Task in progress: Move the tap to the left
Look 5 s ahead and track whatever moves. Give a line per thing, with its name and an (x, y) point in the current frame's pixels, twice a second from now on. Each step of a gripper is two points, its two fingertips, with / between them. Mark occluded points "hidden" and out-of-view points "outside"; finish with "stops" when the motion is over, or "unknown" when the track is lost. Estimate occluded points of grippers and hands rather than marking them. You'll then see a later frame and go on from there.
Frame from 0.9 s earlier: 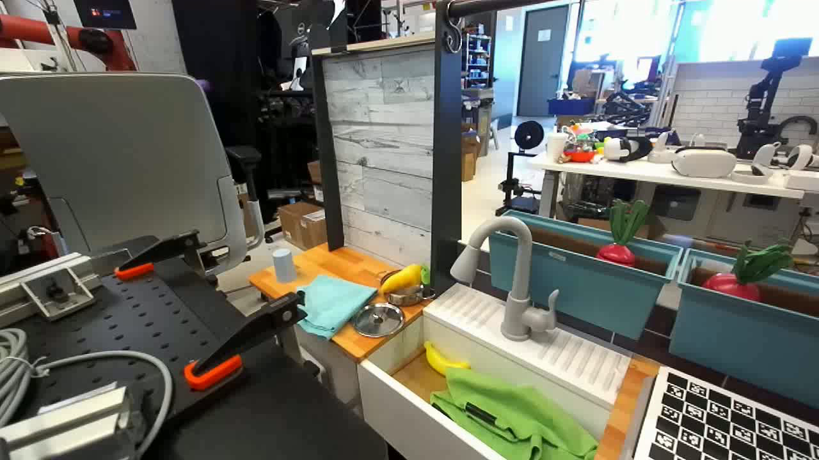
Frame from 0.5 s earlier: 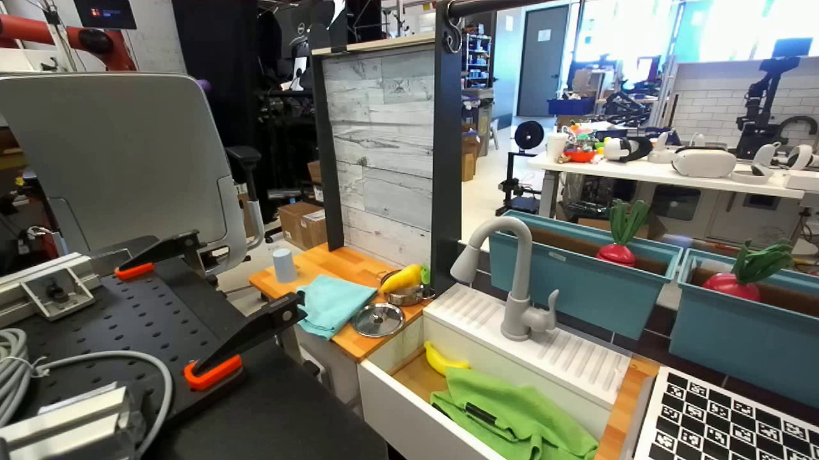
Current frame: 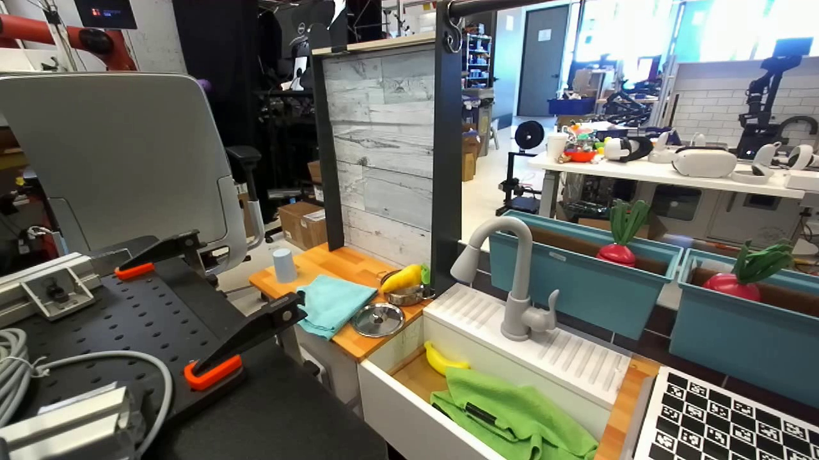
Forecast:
gripper: outside outside (373, 110)/(358, 102) (439, 194)/(425, 171) (478, 248)/(466, 219) (480, 256)/(469, 228) (476, 251)/(464, 224) (478, 261)/(468, 239) (470, 259)/(467, 251) stops

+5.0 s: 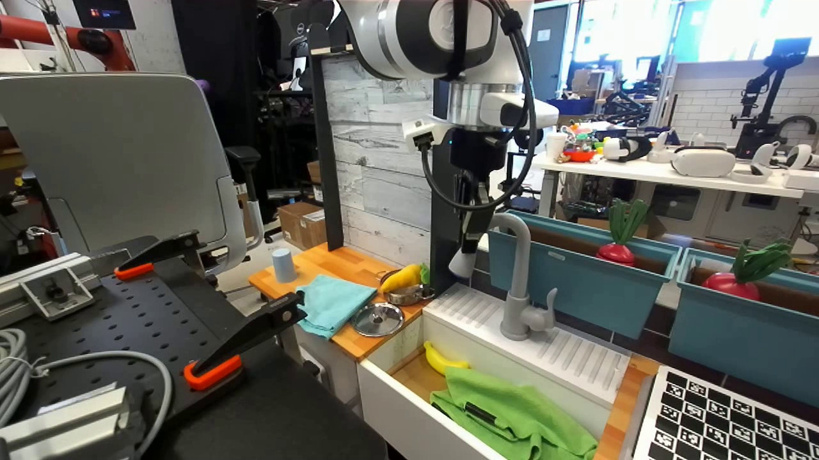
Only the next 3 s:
gripper: (469, 254)/(466, 247) (470, 252)/(466, 245) (467, 229)/(459, 217) (477, 211)/(463, 193) (478, 213)/(463, 194) (472, 212)/(455, 193) (454, 200)/(436, 180)

